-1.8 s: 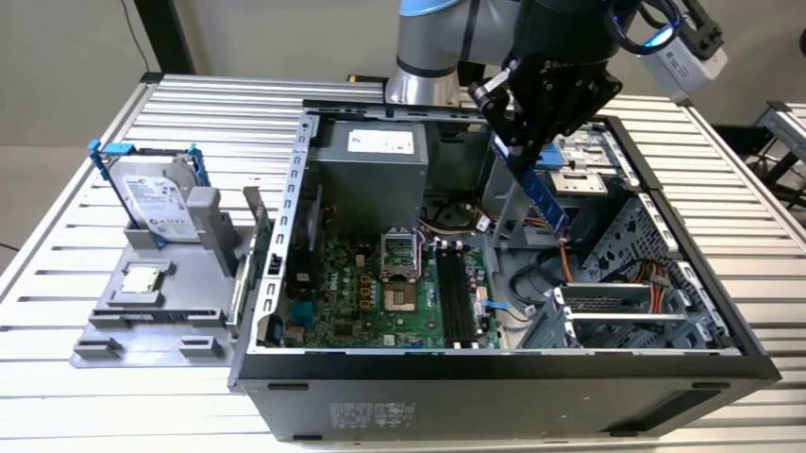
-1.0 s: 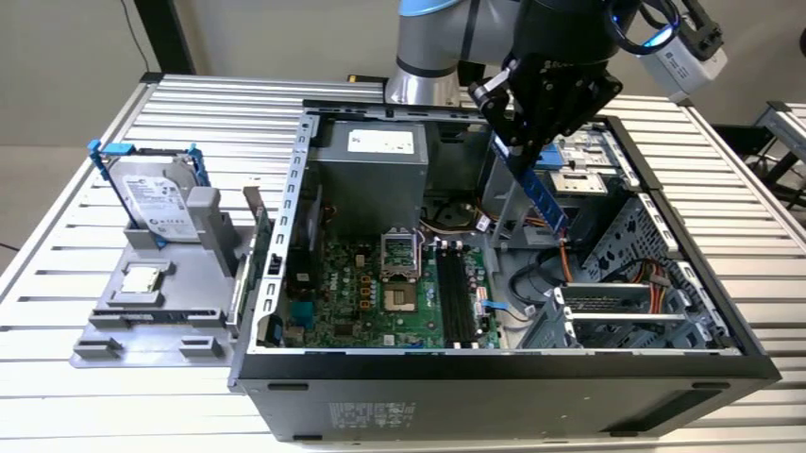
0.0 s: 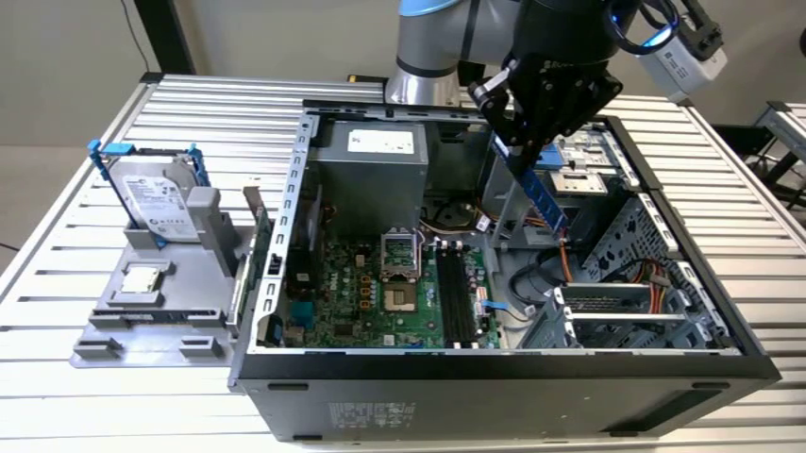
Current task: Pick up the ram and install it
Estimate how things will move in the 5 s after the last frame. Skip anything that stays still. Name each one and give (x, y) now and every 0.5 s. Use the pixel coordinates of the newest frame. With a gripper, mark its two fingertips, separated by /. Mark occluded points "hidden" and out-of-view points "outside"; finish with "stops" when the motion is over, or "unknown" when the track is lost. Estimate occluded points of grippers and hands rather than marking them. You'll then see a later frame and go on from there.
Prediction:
blue RAM stick: (528, 179) (526, 181) (525, 183) (523, 186) (521, 188) (521, 189) (520, 190) (520, 191) (518, 192) (516, 195) (514, 198)
gripper: (518, 171)/(518, 171) (518, 171)/(518, 171) (517, 172)/(517, 172) (515, 178)/(515, 178) (514, 182)/(514, 182) (514, 183)/(514, 183) (514, 183)/(514, 183) (513, 184)/(513, 184) (513, 185)/(513, 185) (512, 188)/(512, 188) (509, 191)/(509, 191)

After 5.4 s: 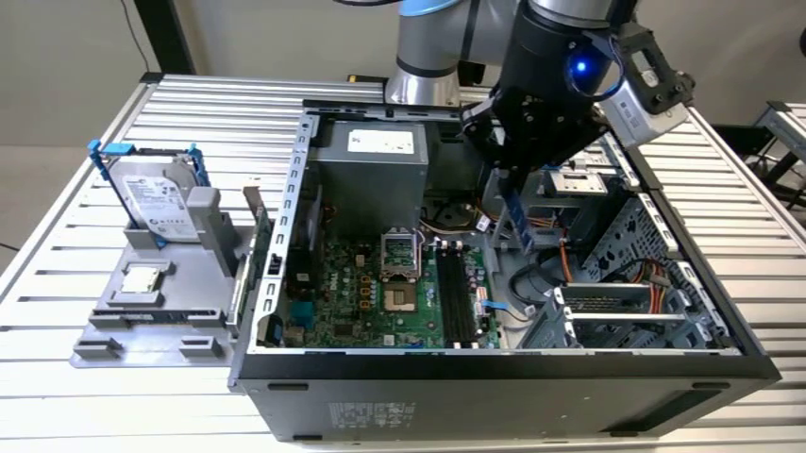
blue RAM stick: (513, 200) (511, 203) (509, 206) (508, 211) (506, 216) (504, 222) (501, 228) (500, 233) (498, 239) (495, 245) (492, 250)
gripper: (507, 193)/(507, 193) (507, 195)/(507, 195) (505, 198)/(505, 198) (504, 203)/(504, 203) (501, 209)/(501, 209) (500, 215)/(500, 215) (498, 220)/(498, 220) (497, 225)/(497, 225) (494, 230)/(494, 230) (492, 236)/(492, 236) (490, 241)/(490, 241)

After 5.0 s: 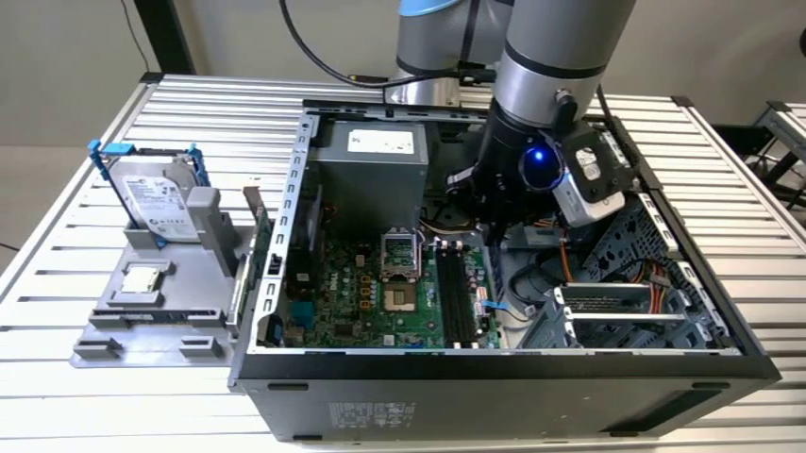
blue RAM stick: (492, 250) (490, 255) (489, 260) (486, 265) (484, 270) (481, 273) (480, 276) (480, 277) (478, 279) (476, 281) (474, 284)
gripper: (490, 241)/(490, 241) (488, 246)/(488, 246) (486, 250)/(486, 250) (485, 255)/(485, 255) (482, 259)/(482, 259) (480, 263)/(480, 263) (478, 265)/(478, 265) (478, 266)/(478, 266) (476, 268)/(476, 268) (472, 270)/(472, 270) (471, 274)/(471, 274)

